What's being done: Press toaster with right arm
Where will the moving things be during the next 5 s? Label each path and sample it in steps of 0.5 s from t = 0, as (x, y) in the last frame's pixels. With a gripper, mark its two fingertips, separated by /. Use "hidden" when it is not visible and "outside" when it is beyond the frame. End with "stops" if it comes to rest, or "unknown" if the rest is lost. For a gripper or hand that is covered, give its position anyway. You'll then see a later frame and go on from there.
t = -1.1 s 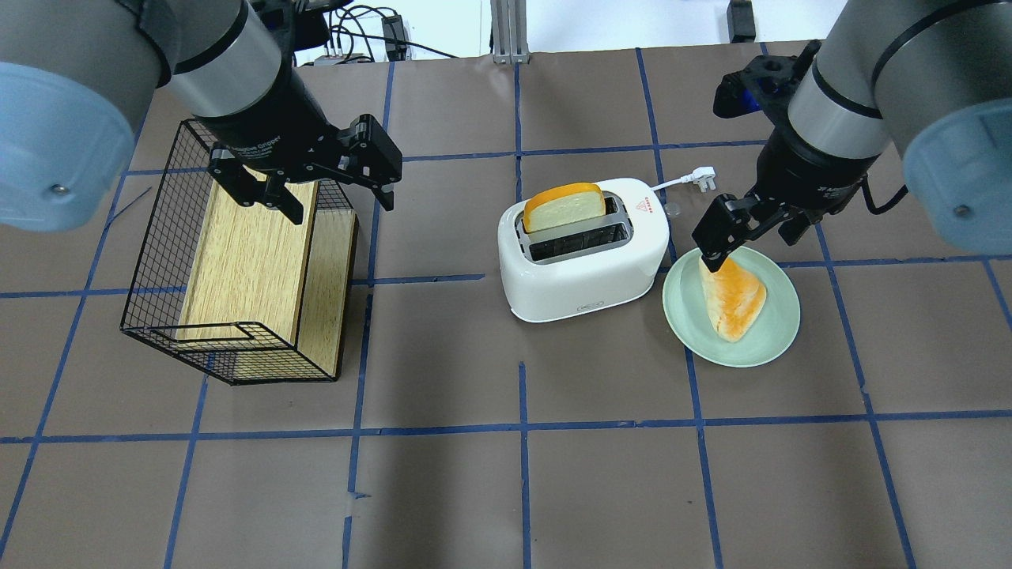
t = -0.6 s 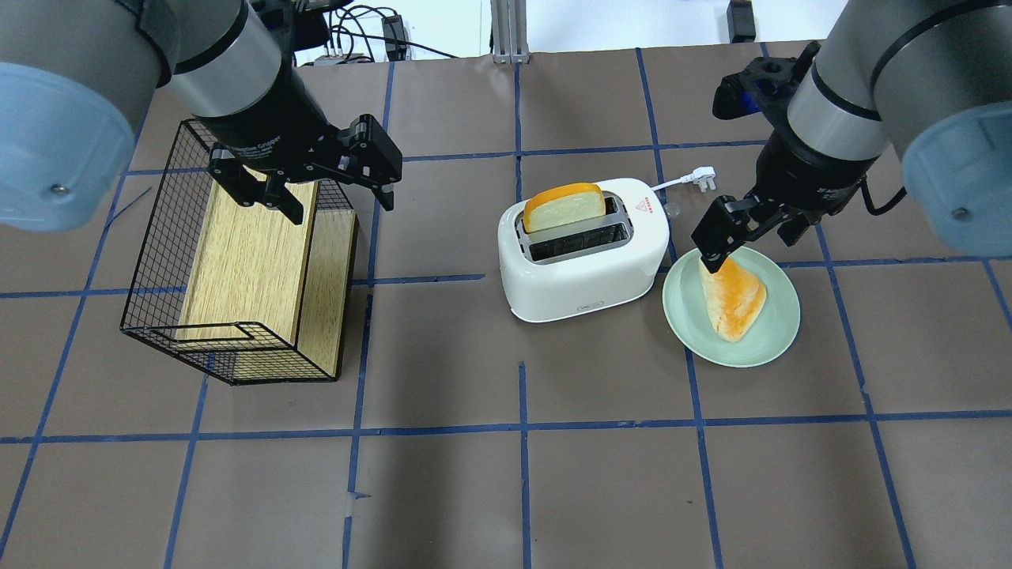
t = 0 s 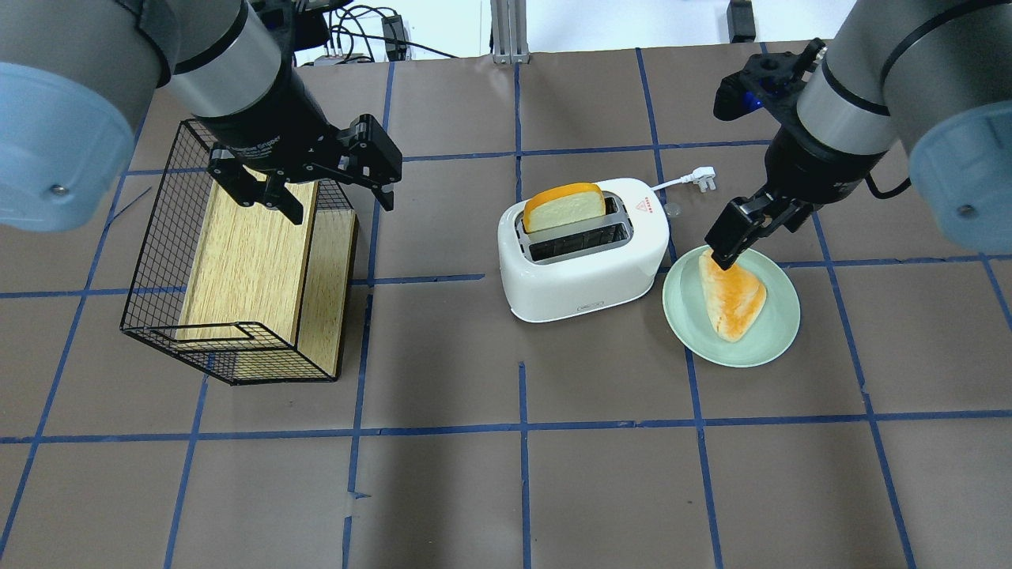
robot's right gripper: (722, 262)/(784, 227) (746, 235)/(770, 181) (724, 216)/(727, 203) (685, 214)/(686, 205) (680, 214)/(680, 205) (675, 215)/(675, 207) (671, 224)/(670, 216) (669, 230)/(669, 223) (682, 219)/(683, 210) (694, 228)/(739, 188) (715, 243)/(781, 205)

